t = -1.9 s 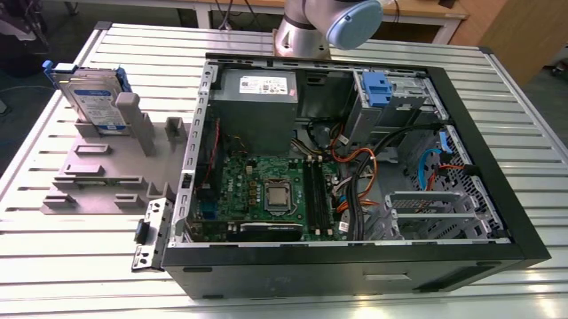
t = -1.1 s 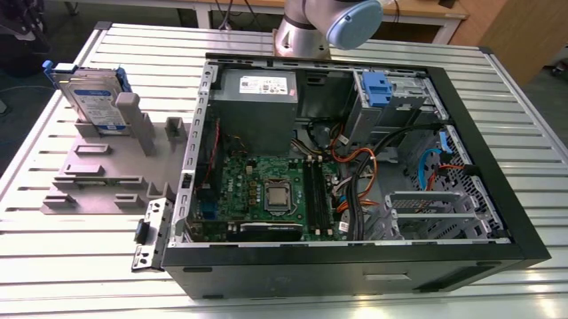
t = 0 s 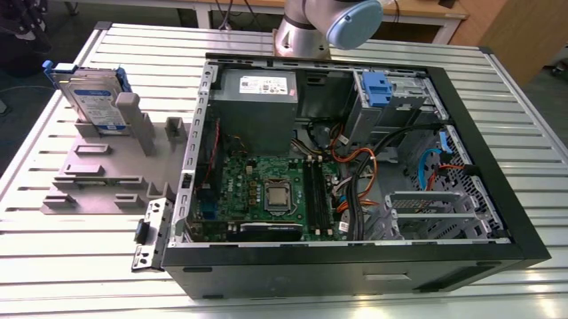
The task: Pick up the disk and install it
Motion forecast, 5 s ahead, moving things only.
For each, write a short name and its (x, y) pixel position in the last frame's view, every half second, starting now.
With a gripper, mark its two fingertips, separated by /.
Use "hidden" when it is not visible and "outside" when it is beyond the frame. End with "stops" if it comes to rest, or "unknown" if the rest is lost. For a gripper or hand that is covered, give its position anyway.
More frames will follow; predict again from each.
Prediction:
gripper: (45, 52)/(45, 52) (45, 52)/(45, 52) (45, 52)/(45, 52) (45, 52)/(45, 52) (46, 52)/(45, 53) (48, 50)/(43, 55) (51, 46)/(39, 58) (58, 41)/(41, 59) (63, 45)/(44, 64) (65, 49)/(47, 69) (67, 54)/(50, 73)

